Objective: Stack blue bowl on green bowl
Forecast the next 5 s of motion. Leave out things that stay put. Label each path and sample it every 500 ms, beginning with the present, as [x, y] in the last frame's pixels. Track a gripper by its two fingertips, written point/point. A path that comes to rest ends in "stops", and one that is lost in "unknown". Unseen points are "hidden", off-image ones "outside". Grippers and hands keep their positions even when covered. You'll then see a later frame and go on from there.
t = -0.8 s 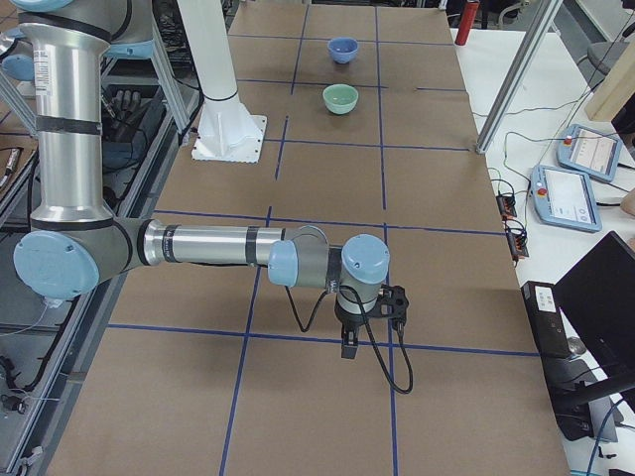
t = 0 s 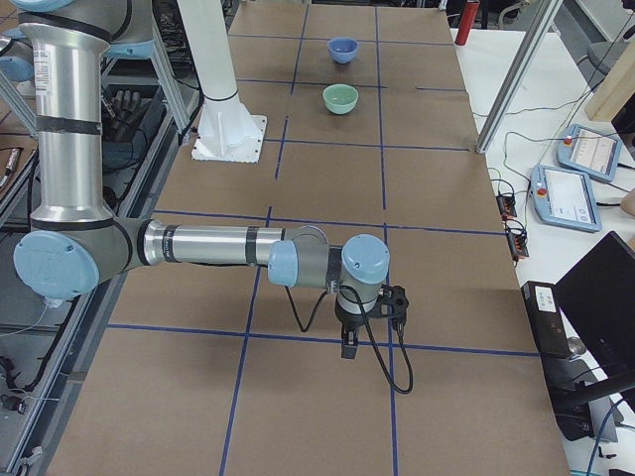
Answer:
blue bowl: [342, 50] [342, 50] [342, 50] [342, 50] [342, 50] [342, 50] [345, 47] [348, 43] [352, 39] [353, 52] [353, 74]
left gripper: outside outside outside [348, 34]/[349, 31] [347, 41]/[348, 37] [346, 43]/[348, 40] [347, 40]/[348, 38] [348, 36]/[349, 34] [350, 31]/[350, 29] [349, 43]/[349, 41] [348, 65]/[347, 63]

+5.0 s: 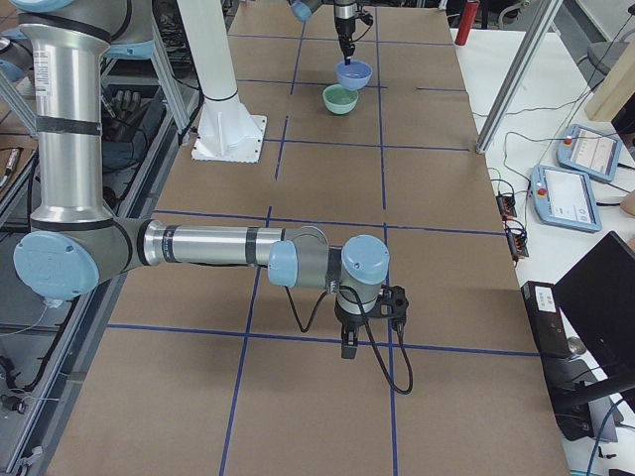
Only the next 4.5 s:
blue bowl: [353, 74] [349, 82] [345, 89] [342, 94] stops
left gripper: [348, 65]/[347, 63] [344, 72]/[343, 70] [340, 79]/[338, 77] [339, 83]/[337, 81] [344, 78]/[342, 76] [348, 74]/[346, 71] outside outside outside outside

